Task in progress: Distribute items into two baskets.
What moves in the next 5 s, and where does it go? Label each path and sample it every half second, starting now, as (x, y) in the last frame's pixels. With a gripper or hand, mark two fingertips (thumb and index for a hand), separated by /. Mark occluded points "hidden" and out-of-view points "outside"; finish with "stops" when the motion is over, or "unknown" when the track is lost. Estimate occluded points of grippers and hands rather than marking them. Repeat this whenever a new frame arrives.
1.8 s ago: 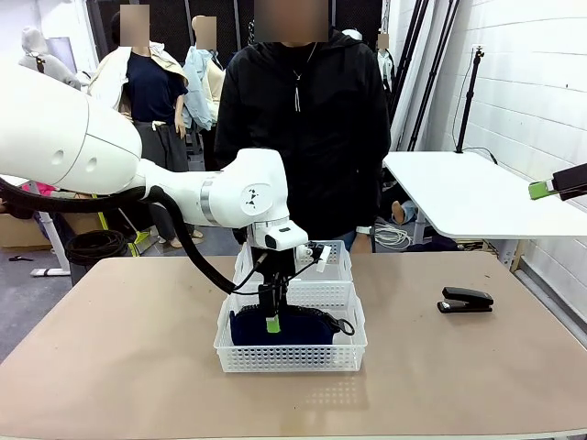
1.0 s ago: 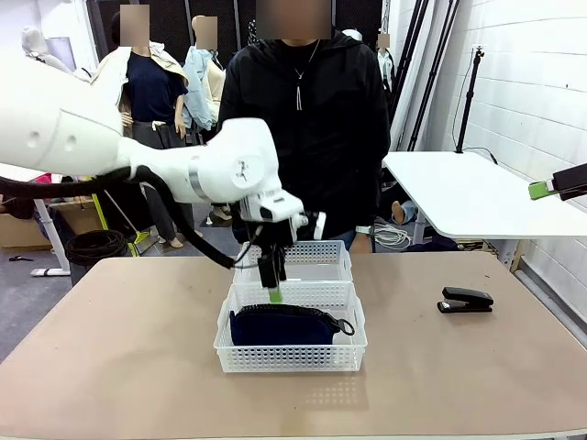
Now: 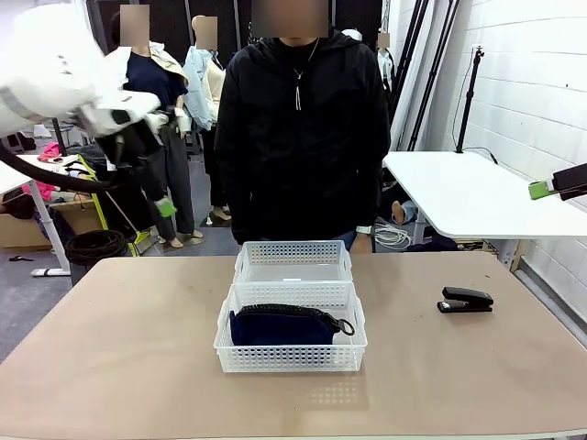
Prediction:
hand on the right: (352, 261)/(358, 271) (352, 246)/(355, 255) (352, 231)/(352, 239) (366, 192)/(362, 202) (409, 212)/(437, 218) (408, 227)/(440, 244) (401, 222)/(434, 236) (399, 222)/(432, 236) (401, 224)/(433, 238) (403, 226)/(434, 242) (405, 229)/(435, 246)
robot's left gripper: (165, 212)/(157, 197) (89, 196)/(80, 189) (52, 206)/(51, 198) stops
robot's right gripper: (560, 195)/(532, 193) (560, 195)/(532, 193) (560, 195)/(532, 193) (560, 195)/(532, 193) (560, 195)/(532, 193) (560, 195)/(532, 193) (560, 195)/(532, 193) (547, 190)/(525, 192) (520, 196)/(507, 209) (503, 219)/(505, 237) (492, 235)/(502, 255)

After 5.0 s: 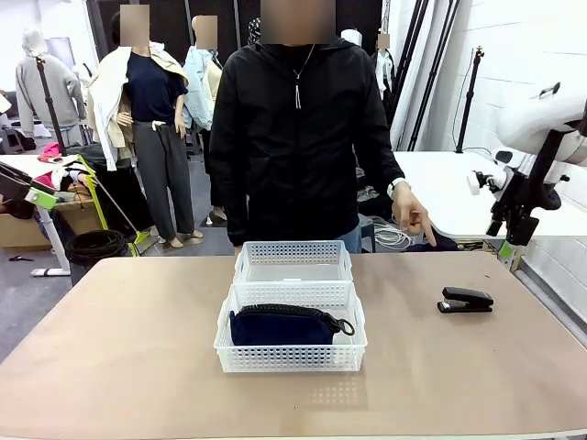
black stapler: (466, 300) (466, 300) (466, 300) (466, 300) (466, 300) (466, 300) (466, 300) (467, 298) (468, 295) (472, 284) (486, 238)
hand on the right: (405, 229)/(435, 246) (405, 231)/(434, 247) (405, 233)/(435, 248) (406, 234)/(436, 249) (406, 234)/(436, 250) (406, 234)/(435, 251) (406, 235)/(434, 252) (398, 233)/(422, 249) (388, 231)/(407, 246) (376, 233)/(389, 246) (356, 249)/(364, 260)
robot's right gripper: (492, 235)/(502, 255) (484, 245)/(499, 265) (477, 254)/(492, 274) (472, 269)/(487, 289) (467, 283)/(481, 303) (462, 289)/(476, 309) (461, 292)/(474, 312) (462, 299)/(468, 310) (463, 301)/(467, 308) (466, 282)/(468, 289) (480, 236)/(479, 242)

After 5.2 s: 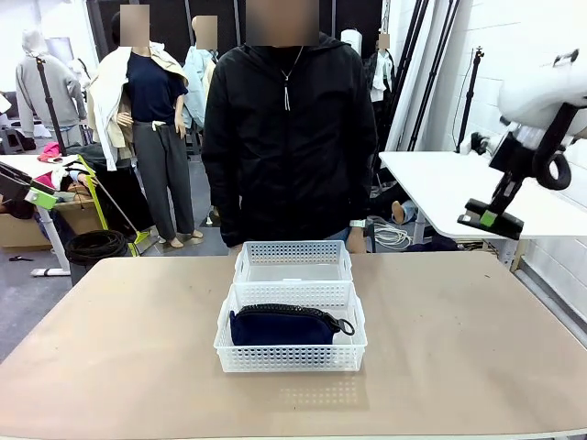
black stapler: (492, 219) (507, 201) (508, 202) (509, 203) (507, 203) (504, 203) (501, 203) (471, 201) (433, 206) (390, 213) (361, 225)
hand on the right: (349, 256)/(354, 266) (346, 253)/(352, 264) (331, 222)/(336, 232) (317, 191)/(319, 199) (305, 184)/(310, 195) (296, 193)/(306, 210) (286, 202)/(302, 225) (284, 201)/(299, 226) (285, 197)/(299, 223) stops
robot's right gripper: (487, 220)/(484, 226) (503, 199)/(499, 206) (505, 202)/(503, 210) (506, 202)/(503, 209) (505, 202)/(503, 209) (505, 202)/(502, 209) (504, 202)/(501, 209) (468, 200)/(467, 206) (432, 206)/(433, 212) (384, 210)/(386, 215) (355, 223)/(357, 228)

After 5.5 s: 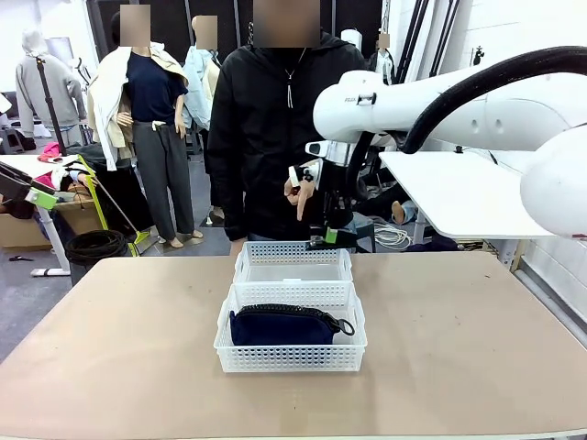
black stapler: (331, 237) (322, 248) (312, 258) (308, 265) (308, 271) (308, 275) (308, 278) stops
hand on the right: (286, 194)/(299, 220) (285, 194)/(299, 220) (285, 194)/(298, 220) (299, 204)/(310, 227) (324, 221)/(330, 237) (341, 235)/(345, 248) (346, 246)/(351, 258) (351, 257)/(357, 268) (352, 258)/(357, 269) stops
robot's right gripper: (327, 236)/(329, 241) (305, 237)/(304, 243) (306, 257)/(305, 263) (306, 265)/(306, 271) (306, 271)/(305, 277) (306, 271)/(306, 278) (307, 256)/(306, 272) stops

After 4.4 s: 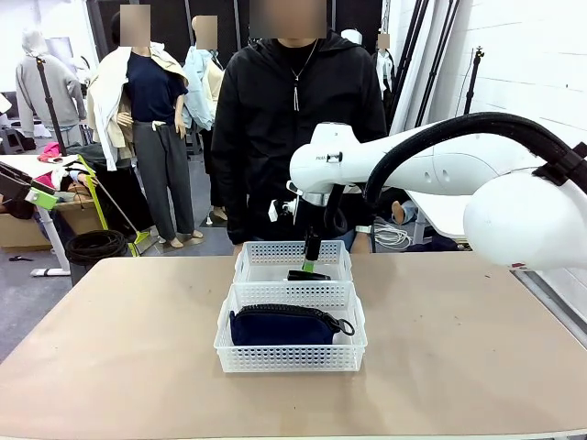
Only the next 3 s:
hand on the right: (352, 259)/(358, 270) (353, 261)/(359, 271) (355, 262)/(360, 272) (357, 263)/(362, 273) (360, 264)/(364, 274) stops
robot's right gripper: (309, 252)/(308, 269) (309, 252)/(308, 269) (320, 230)/(317, 246) (370, 205)/(362, 222) (444, 195)/(433, 210) (478, 202)/(468, 212) (481, 203)/(471, 213)

